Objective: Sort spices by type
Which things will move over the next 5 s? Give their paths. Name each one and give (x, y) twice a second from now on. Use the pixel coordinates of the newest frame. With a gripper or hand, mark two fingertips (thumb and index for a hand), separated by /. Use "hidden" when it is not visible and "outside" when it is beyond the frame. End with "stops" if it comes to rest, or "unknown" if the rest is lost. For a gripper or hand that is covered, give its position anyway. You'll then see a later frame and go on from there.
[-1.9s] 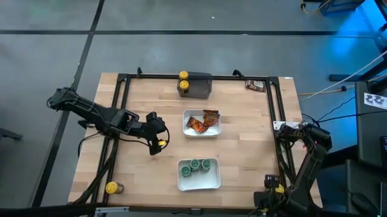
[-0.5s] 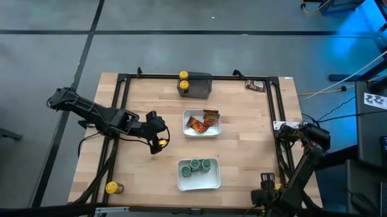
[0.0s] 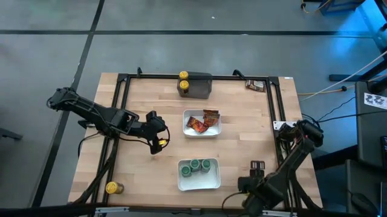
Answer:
robot's right gripper: (253, 187)/(253, 177) (230, 175)/(231, 165) (216, 176)/(216, 166) (215, 181)/(215, 171) (214, 180)/(214, 171) (215, 179)/(215, 170) (214, 180)/(214, 171) (214, 180)/(214, 170) (214, 181)/(214, 170) (216, 183)/(216, 169) (232, 184)/(231, 169)

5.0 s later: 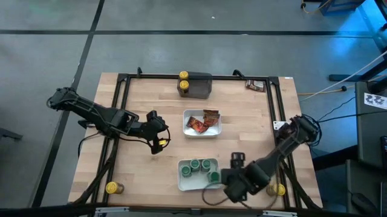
yellow-lidded spice jar: (276, 190) (276, 190) (276, 190) hidden hidden (276, 190) (276, 190) (276, 190) (275, 190) (273, 190) (268, 186)
robot's right gripper: (232, 184)/(231, 169) (239, 193)/(238, 178) (243, 196)/(242, 177) (253, 190)/(254, 173) (266, 191)/(268, 174) (284, 188)/(288, 173) (279, 198)/(284, 183) (277, 199)/(284, 185) (276, 196)/(282, 183) (274, 196)/(279, 185) (272, 194)/(276, 184)

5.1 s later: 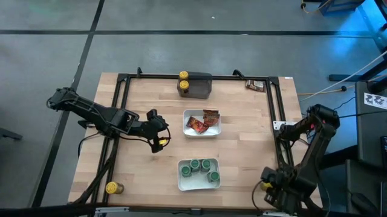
yellow-lidded spice jar: (267, 186) (243, 153) (227, 119) (219, 84) (210, 77) hidden hidden hidden hidden hidden hidden
hand on the right: outside outside outside outside (229, 208)/(234, 200) (226, 205)/(232, 197) (224, 203)/(229, 195) (223, 202)/(228, 194) (222, 201)/(227, 193) (221, 200)/(227, 192) (224, 202)/(229, 190)
robot's left gripper: (169, 126)/(171, 138) (168, 126)/(170, 137) (169, 125)/(169, 137) (169, 122)/(169, 134) (165, 115)/(166, 127) (164, 108)/(166, 119) stops
robot's right gripper: (269, 190)/(273, 181) (247, 157)/(252, 148) (231, 121)/(236, 113) (221, 88)/(226, 80) (212, 78)/(216, 70) (208, 79)/(211, 71) (208, 84)/(211, 76) stops

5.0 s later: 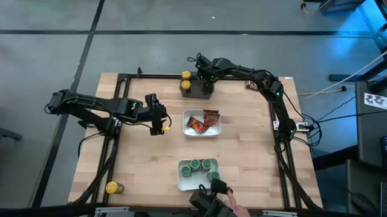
yellow-lidded spice jar: (115, 188) (115, 188) (115, 188) (115, 188) hidden hidden hidden (115, 188) (115, 188) (115, 187) (123, 179)
robot's left gripper: (164, 107)/(166, 119) (164, 107)/(166, 119) (167, 106)/(170, 117) (171, 121)/(171, 133) (164, 141)/(162, 154) (144, 165)/(141, 178) (121, 177)/(119, 191) (115, 181)/(115, 194) (115, 182)/(116, 194) (115, 181)/(116, 193) (121, 180)/(121, 189)
robot's right gripper: (207, 86)/(212, 76) (208, 82)/(213, 71) (212, 84)/(218, 72) (219, 102)/(227, 90) (217, 125)/(225, 113) (210, 145)/(216, 133) (205, 152)/(209, 140) stops

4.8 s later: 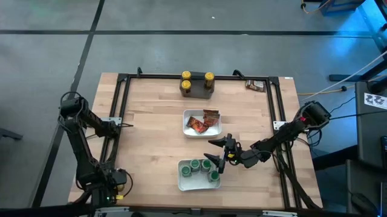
yellow-lidded spice jar: (115, 187) (135, 168) (159, 144) (180, 117) (196, 93) (200, 85) stops
hand on the left: outside outside outside outside outside (180, 215)/(175, 211) (180, 211)/(175, 205) (180, 209)/(175, 201) (181, 209)/(177, 200) (180, 209)/(178, 199) (178, 211)/(174, 201)
robot's left gripper: (116, 182)/(116, 191) (133, 166)/(133, 175) (156, 140)/(156, 149) (175, 111)/(176, 119) (192, 88)/(194, 96) (198, 81)/(200, 88) (194, 86)/(196, 92) (196, 86)/(197, 92) (197, 85)/(199, 93) (198, 84)/(199, 93) (196, 78)/(198, 87)
robot's right gripper: (204, 154)/(208, 142) (204, 154)/(208, 141) (208, 145)/(214, 131) (217, 119)/(225, 106) (222, 102)/(231, 91) stops

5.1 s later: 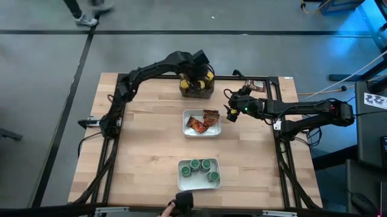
brown spice packet with white label: (255, 86) (255, 86) (255, 86) (255, 86) (255, 86) (255, 86) (244, 88) (233, 88) (221, 93) (205, 104) (201, 107)
robot's left gripper: (196, 77)/(198, 86) (183, 80)/(186, 89) (174, 88)/(177, 96) (170, 90)/(174, 99) (170, 93)/(173, 102) (172, 97)/(175, 106) (175, 100)/(177, 109) (178, 99)/(181, 108) (187, 89)/(191, 98) (192, 88)/(196, 95) (195, 97)/(198, 103)
robot's right gripper: (224, 104)/(231, 93) (229, 98)/(237, 87) (241, 83)/(250, 74) (245, 85)/(255, 80) (244, 85)/(255, 81) (245, 87)/(251, 84) (240, 91)/(242, 89) (233, 88)/(236, 85) (217, 99)/(218, 95) (204, 112)/(205, 108) (200, 116)/(201, 112)

